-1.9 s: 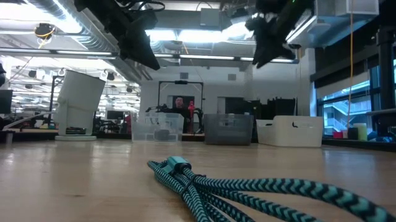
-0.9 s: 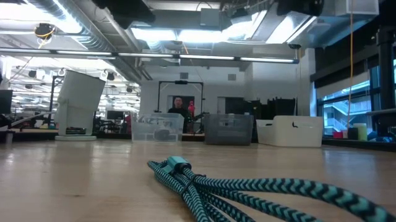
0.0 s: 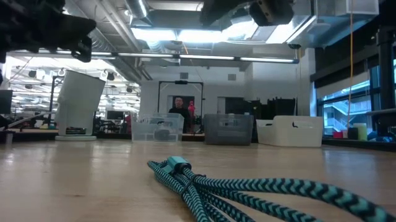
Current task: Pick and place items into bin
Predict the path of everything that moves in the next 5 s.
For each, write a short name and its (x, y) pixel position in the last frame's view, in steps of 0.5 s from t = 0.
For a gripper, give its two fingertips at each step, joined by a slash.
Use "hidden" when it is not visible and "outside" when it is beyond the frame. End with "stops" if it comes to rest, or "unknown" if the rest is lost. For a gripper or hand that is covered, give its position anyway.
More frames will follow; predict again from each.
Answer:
teal and black braided cable: (254, 194) (254, 194) (253, 194) (253, 194) (261, 181) (303, 120) (307, 93) (297, 91) (289, 113) (296, 126) (297, 128)
robot's left gripper: (96, 25)/(96, 25) (97, 43)/(97, 42) (97, 50)/(97, 50) (95, 49)/(95, 49) stops
robot's right gripper: (204, 22)/(204, 22) (196, 54)/(200, 56) (168, 91)/(205, 110) (117, 167)/(192, 191) (191, 210)/(197, 211) (263, 122)/(264, 122) (287, 86)/(288, 86) (284, 76)/(284, 77) (280, 114)/(280, 114) (277, 119)/(281, 120) (268, 86)/(271, 88)

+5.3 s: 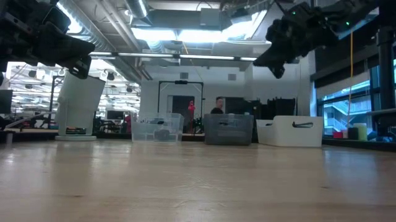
robot's left gripper: (93, 49)/(93, 48) (93, 49)/(93, 48) (94, 49)/(93, 49) (102, 55)/(102, 55) (104, 60)/(104, 60) stops
robot's right gripper: (254, 63)/(254, 64) (248, 72)/(248, 72) (248, 73)/(247, 73) (250, 76)/(250, 76) (276, 89)/(276, 89) (287, 78)/(287, 78) (303, 60)/(303, 60) (314, 45)/(314, 45) (317, 54)/(316, 55) stops

